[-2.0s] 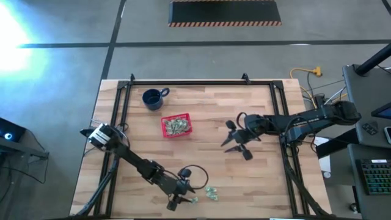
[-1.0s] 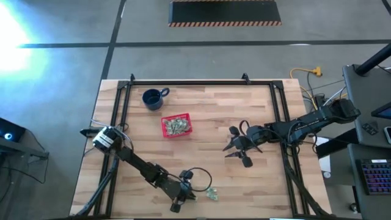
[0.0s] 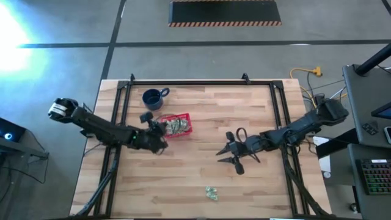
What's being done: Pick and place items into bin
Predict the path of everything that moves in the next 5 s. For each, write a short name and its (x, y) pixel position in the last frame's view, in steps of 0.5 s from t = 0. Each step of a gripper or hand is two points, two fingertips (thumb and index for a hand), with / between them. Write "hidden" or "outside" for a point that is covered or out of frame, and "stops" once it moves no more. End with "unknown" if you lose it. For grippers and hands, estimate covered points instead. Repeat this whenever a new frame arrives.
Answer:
green wrapped candy: (211, 190) (211, 190) (211, 190) (211, 190) (211, 189) (204, 162) (192, 126) (184, 115) (183, 119) (181, 122) (181, 122)
passerby's hand: outside outside outside outside outside (35, 159)/(46, 160) (71, 68)/(81, 69) (79, 32)/(93, 34) outside outside outside
robot's left gripper: (167, 123)/(167, 123) (171, 121)/(172, 125) (175, 137)/(176, 144) (175, 148)/(176, 155) (174, 151)/(174, 159) (174, 154)/(174, 162) (174, 152)/(174, 160) (173, 149)/(174, 157) (173, 149)/(174, 157) (174, 155)/(174, 163) (178, 158)/(178, 166)
robot's right gripper: (217, 160)/(216, 155) (209, 173)/(207, 168) (212, 193)/(209, 187) (211, 190)/(210, 186) (210, 190)/(209, 187) (203, 163)/(203, 163) (191, 120)/(191, 120) (182, 117)/(182, 117) (181, 121)/(181, 117) (194, 140)/(192, 134) (211, 169)/(208, 164)

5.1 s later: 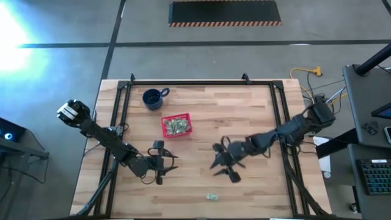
green wrapped candy: (212, 197) (212, 197) (212, 197) (212, 194) (201, 167) (188, 135) (183, 125) (182, 125) stops
robot's left gripper: (178, 158)/(178, 166) (178, 158)/(178, 166) (178, 158)/(178, 166) (178, 158)/(178, 166) (177, 154)/(178, 161) (172, 147)/(173, 155) (166, 138)/(168, 145) (164, 136)/(166, 144) (167, 140)/(168, 148) (170, 124)/(171, 132) (159, 120)/(160, 127)
robot's right gripper: (213, 175)/(210, 169) (212, 196)/(210, 190) (212, 200)/(210, 195) (211, 195)/(211, 193) (200, 171)/(200, 171) (188, 133)/(188, 133) (175, 125)/(175, 125) (173, 127)/(173, 123) (177, 131)/(175, 124) (189, 132)/(187, 125) (217, 125)/(216, 117)

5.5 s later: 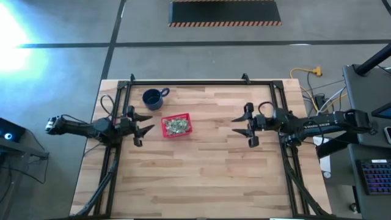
robot's left gripper: (154, 119)/(155, 126) (153, 120)/(154, 127) (153, 122)/(154, 129) (153, 124)/(154, 132) (154, 127)/(154, 135) (155, 129)/(154, 137) (155, 126)/(155, 134) (158, 128)/(157, 136) stops
robot's right gripper: (231, 129)/(231, 122) (242, 130)/(241, 123) (246, 130)/(245, 124) (250, 134)/(249, 128) (250, 138)/(249, 131) (251, 141)/(249, 134) (250, 138)/(248, 133) stops

